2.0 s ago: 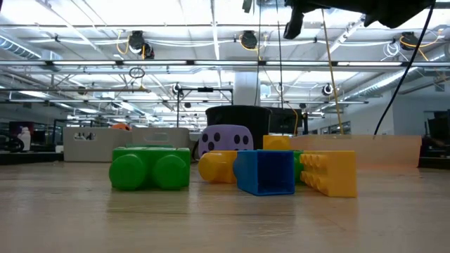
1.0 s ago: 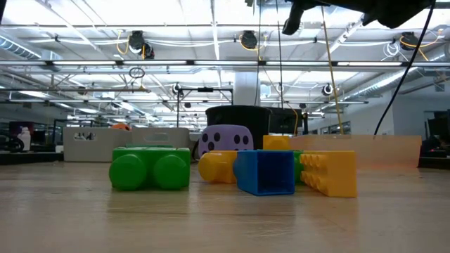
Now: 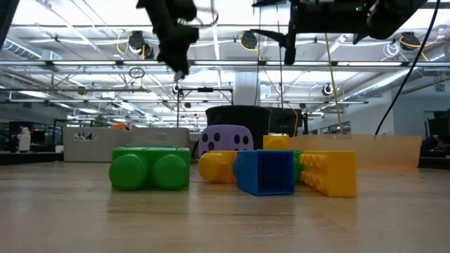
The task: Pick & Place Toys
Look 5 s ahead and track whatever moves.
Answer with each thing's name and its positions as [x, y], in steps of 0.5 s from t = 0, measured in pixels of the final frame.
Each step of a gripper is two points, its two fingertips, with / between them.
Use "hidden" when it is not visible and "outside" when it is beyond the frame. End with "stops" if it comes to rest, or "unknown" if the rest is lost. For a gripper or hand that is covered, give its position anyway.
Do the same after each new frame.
robot's left gripper: [187, 76]/[190, 73] [173, 122]/[176, 120] [171, 136]/[173, 135] [171, 144]/[173, 143] [170, 146]/[173, 146] [169, 146]/[172, 146] [164, 138]/[169, 137] [193, 75]/[200, 66] [218, 23]/[220, 10] [222, 6]/outside outside
robot's right gripper: [252, 7]/[250, 29] [252, 23]/[253, 43] [254, 28]/[254, 48] [256, 32]/[256, 51] [256, 32]/[256, 52] [256, 32]/[256, 51] [256, 33]/[256, 51] [256, 33]/[256, 51] [254, 28]/[254, 48] [250, 23]/[251, 44] [250, 23]/[251, 43]

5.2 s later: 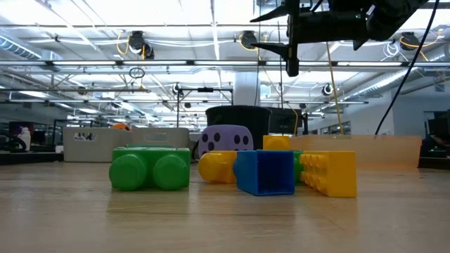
small yellow block: [276, 143] [276, 143] [276, 143] [276, 143] [276, 143] [276, 143] [276, 143] [276, 143] [276, 143] [278, 144] [271, 131]
robot's right gripper: [250, 23]/[251, 43] [250, 23]/[251, 43] [250, 22]/[251, 42] [250, 21]/[251, 42] outside [300, 35]/[295, 57] [291, 65]/[285, 82] [278, 111]/[274, 120] [279, 117]/[275, 130] [273, 134]/[270, 149] [274, 141]/[274, 145]

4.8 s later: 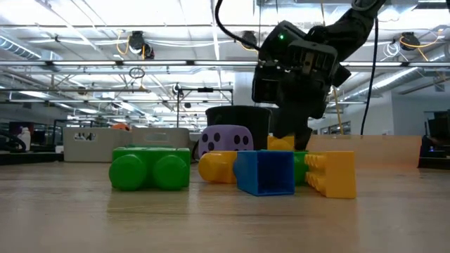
small yellow block: [281, 144] [257, 111] [240, 42] hidden hidden hidden hidden hidden hidden hidden hidden
robot's right gripper: [278, 141]/[277, 153] [256, 121]/[256, 122] [233, 11]/[233, 12] outside outside outside outside outside outside outside outside

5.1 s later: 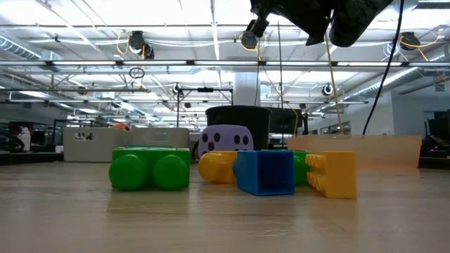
small yellow block: hidden [189, 15] [179, 58] [183, 98] [182, 117] hidden hidden hidden hidden hidden hidden
robot's left gripper: outside [195, 21]/[196, 18] [183, 62]/[184, 60] [186, 103]/[186, 101] [183, 125]/[184, 123] [191, 133]/[189, 132] [190, 144]/[188, 144] [190, 146]/[189, 147] [190, 146]/[189, 147] [197, 125]/[197, 126] [199, 88]/[202, 78]
robot's right gripper: outside outside outside/[225, 2] outside/[223, 8] [226, 14]/[223, 32] [230, 28]/[229, 45] [236, 37]/[234, 54] stops

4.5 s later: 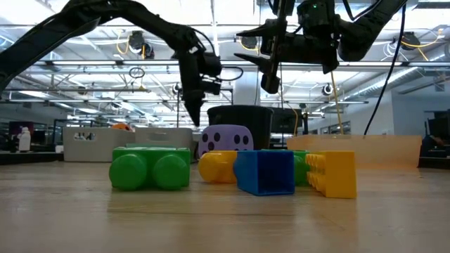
robot's left gripper: [197, 125]/[197, 126] [199, 88]/[202, 78] [202, 42]/[208, 30] [181, 43]/[186, 23] [167, 46]/[167, 21] [167, 45]/[168, 19] [176, 17]/outside [199, 12]/outside [205, 20]/outside [213, 29]/outside [221, 6]/outside
robot's right gripper: [237, 37]/[235, 54] [237, 36]/[235, 53] [236, 35]/[234, 52] [232, 38]/[231, 54] outside/[213, 21] [389, 24]/[376, 47] outside outside outside outside outside/[341, 8]

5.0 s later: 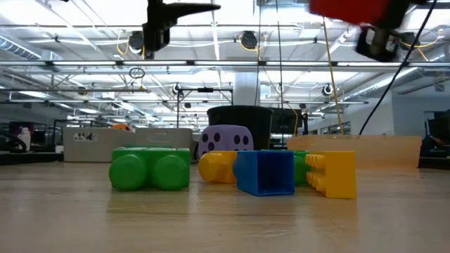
red block: [347, 6] hidden hidden hidden [250, 0] hidden hidden hidden hidden hidden hidden
robot's left gripper: [221, 6]/outside outside outside outside [239, 1]/outside [250, 4]/outside outside outside outside outside outside
robot's right gripper: outside/[341, 8] outside outside outside/[252, 1] outside outside outside outside outside outside outside

